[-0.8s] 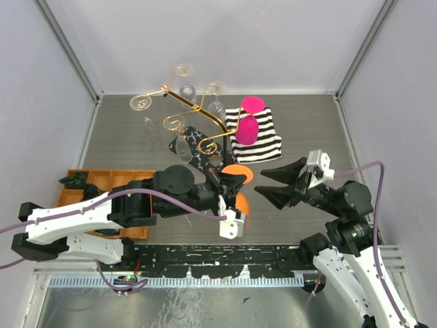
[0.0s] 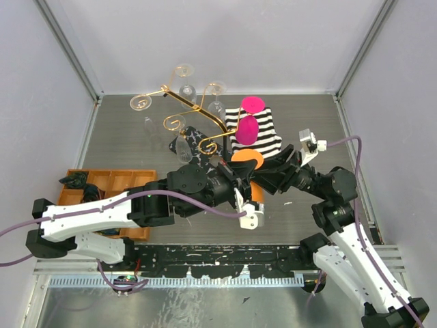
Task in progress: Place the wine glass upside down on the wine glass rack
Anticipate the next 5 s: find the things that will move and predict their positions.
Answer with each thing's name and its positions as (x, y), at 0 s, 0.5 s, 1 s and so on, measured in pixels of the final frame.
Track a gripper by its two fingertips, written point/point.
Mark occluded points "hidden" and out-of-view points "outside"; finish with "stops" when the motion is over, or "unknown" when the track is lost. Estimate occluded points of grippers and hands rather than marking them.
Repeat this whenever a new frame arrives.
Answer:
orange wine glass: (249, 181) (252, 183) (255, 185) (256, 182) (255, 179) (254, 178) (251, 177) (238, 179) (232, 176) (231, 168) (230, 159)
robot's left gripper: (256, 162)/(256, 162) (261, 163)/(261, 163) (264, 164)/(264, 164) (265, 161)/(265, 161) (263, 157)/(263, 157) (262, 154)/(263, 158) (235, 146)/(240, 161) (181, 128)/(194, 142) (148, 124)/(164, 134) (141, 134)/(156, 141) (132, 140)/(149, 147)
robot's right gripper: (246, 173)/(248, 164) (244, 174)/(245, 169) (244, 174)/(245, 170) (246, 170)/(246, 167) (246, 170)/(248, 162) (248, 165)/(248, 164) (244, 161)/(244, 160) (240, 155)/(241, 154) (222, 166)/(223, 164) (222, 160)/(223, 158) (222, 149)/(223, 147)

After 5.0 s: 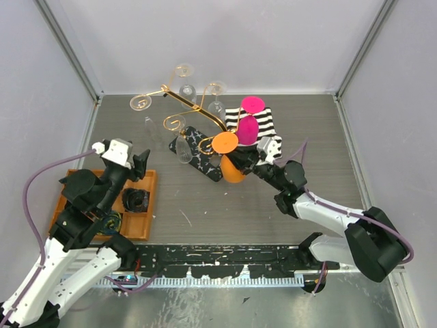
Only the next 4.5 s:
orange wine glass: (230, 159) (227, 152) (221, 154) (217, 157) (212, 161) (211, 163) (215, 162) stops
robot's left gripper: (132, 142)/(149, 149) (128, 152)/(147, 160) (129, 156)/(148, 164) (131, 157)/(150, 165) (131, 158)/(150, 166) (132, 158)/(151, 166) (135, 158)/(153, 166) (137, 158)/(155, 166) (130, 156)/(156, 166) (123, 160)/(150, 165)
robot's right gripper: (222, 148)/(223, 146) (219, 141)/(220, 139) (213, 143)/(214, 141) (206, 145)/(207, 143) (201, 151)/(201, 149) (200, 157)/(201, 155) (208, 154)/(208, 152) (208, 154)/(211, 148) (214, 163)/(224, 146) (255, 167)/(276, 161)

